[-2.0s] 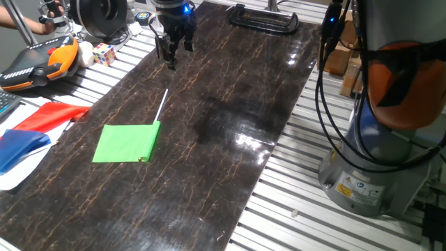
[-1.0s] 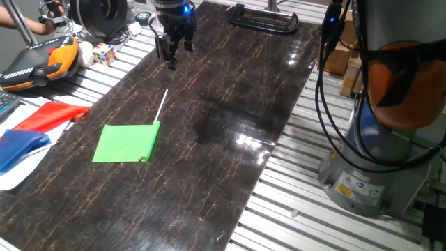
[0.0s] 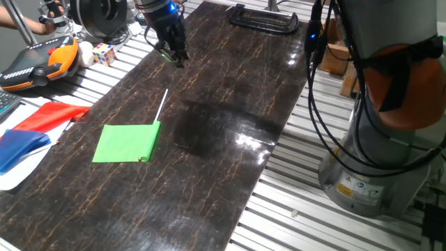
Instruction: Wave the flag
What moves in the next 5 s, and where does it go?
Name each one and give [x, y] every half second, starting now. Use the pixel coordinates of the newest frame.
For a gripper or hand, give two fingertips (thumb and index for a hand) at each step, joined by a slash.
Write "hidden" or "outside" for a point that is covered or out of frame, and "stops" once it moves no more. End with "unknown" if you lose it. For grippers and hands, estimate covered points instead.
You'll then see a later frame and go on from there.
human operator's hand: [52, 15]/[60, 8] [52, 15]/[60, 8] [51, 14]/[60, 8] [50, 12]/[59, 6] [46, 5]/[55, 1] outside outside outside outside outside outside
gripper: [181, 66]/[185, 59] [183, 62]/[183, 62] [183, 62]/[183, 62] [183, 62]/[183, 62] [183, 63]/[183, 63] [183, 63]/[183, 63] [183, 63]/[183, 63] [179, 64]/[179, 64] [162, 74]/[162, 74] [162, 80]/[162, 80] [162, 81]/[162, 81]

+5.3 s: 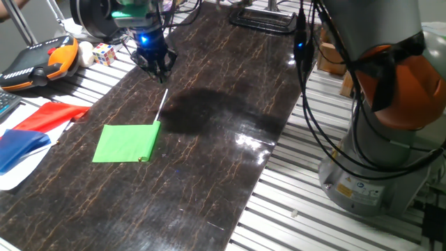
human operator's hand: outside outside [32, 3]/[38, 1] [33, 7]/[40, 4] [34, 9]/[42, 6] [35, 10]/[43, 7] [36, 10]/[43, 8] [36, 11]/[44, 8] [36, 11]/[44, 8] [35, 8]/[42, 5] [32, 4]/[39, 1]
gripper: [161, 81]/[162, 81] [149, 86]/[159, 86] [148, 93]/[161, 93] [148, 100]/[162, 101] [152, 103]/[165, 105] [153, 104]/[166, 106] [155, 106]/[167, 107] [156, 106]/[165, 107] [159, 107]/[162, 107] [160, 107]/[160, 107] [157, 103]/[158, 103]

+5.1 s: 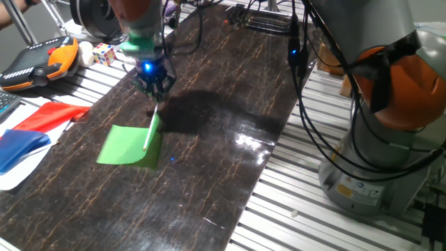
green flag with white stick: [132, 141] [148, 140] [165, 134] [170, 131] [164, 128] [161, 118] [167, 101] [178, 92] [192, 85] [210, 73] [222, 64]
human operator's hand: [32, 3]/[38, 1] outside outside [24, 5]/[31, 1] [25, 9]/[33, 6] outside outside outside outside outside outside
gripper: [157, 101]/[158, 101] [160, 90]/[160, 90] [163, 79]/[163, 79] [163, 76]/[163, 76] [163, 76]/[163, 76] [169, 67]/[169, 67] [174, 47]/[175, 47] [177, 35]/[177, 35] [184, 27]/[184, 27] [190, 20]/[191, 19] [193, 18]/[193, 18]

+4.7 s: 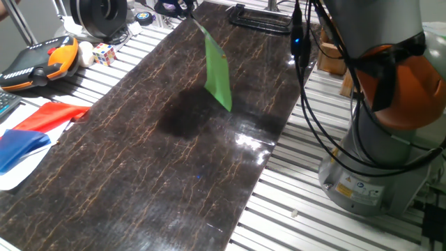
green flag with white stick: [217, 68] [225, 62] [233, 58] [237, 55] [234, 59] [221, 79] [208, 98] [201, 94] [194, 90] [191, 84] [207, 75]
gripper: [192, 19]/[192, 19] [193, 17]/[194, 17] [194, 17]/[194, 16] [193, 17]/[193, 17] [185, 27]/[185, 26] [178, 39]/[178, 39] [171, 50]/[171, 50] [169, 50]/[169, 50] [169, 42]/[170, 42] [174, 29]/[174, 29] [179, 25]/[179, 25]

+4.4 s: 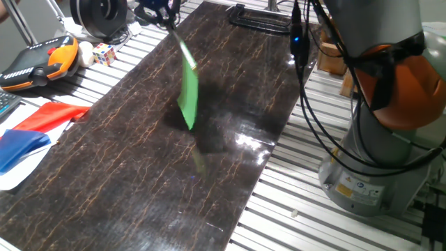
green flag with white stick: [188, 86] [203, 77] [219, 67] [224, 67] [226, 70] [218, 81] [207, 91] [201, 100] [195, 104] [189, 107] [200, 99]
gripper: [172, 30]/[172, 30] [178, 26]/[178, 26] [180, 24]/[180, 24] [180, 28]/[180, 28] [177, 35]/[178, 35] [174, 41]/[175, 41] [173, 43]/[174, 43] [171, 48]/[172, 48] [170, 49]/[170, 49] [169, 49]/[169, 49] [170, 45]/[171, 45]

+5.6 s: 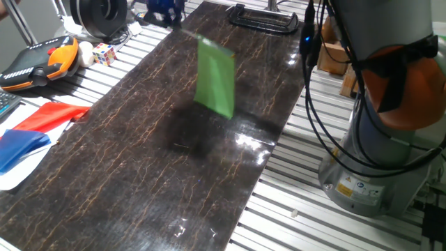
green flag with white stick: [215, 75] [230, 62] [235, 59] [228, 81] [207, 105] [195, 109] [205, 91] [223, 72] [238, 56] [239, 52] [229, 66]
gripper: [178, 31]/[179, 31] [191, 22]/[191, 22] [185, 25]/[185, 25] [181, 41]/[181, 41] [171, 55]/[171, 55] [169, 57]/[169, 56] [175, 39]/[175, 39] [188, 30]/[188, 30] [197, 20]/[197, 20] [188, 23]/[188, 23] [180, 37]/[180, 37]

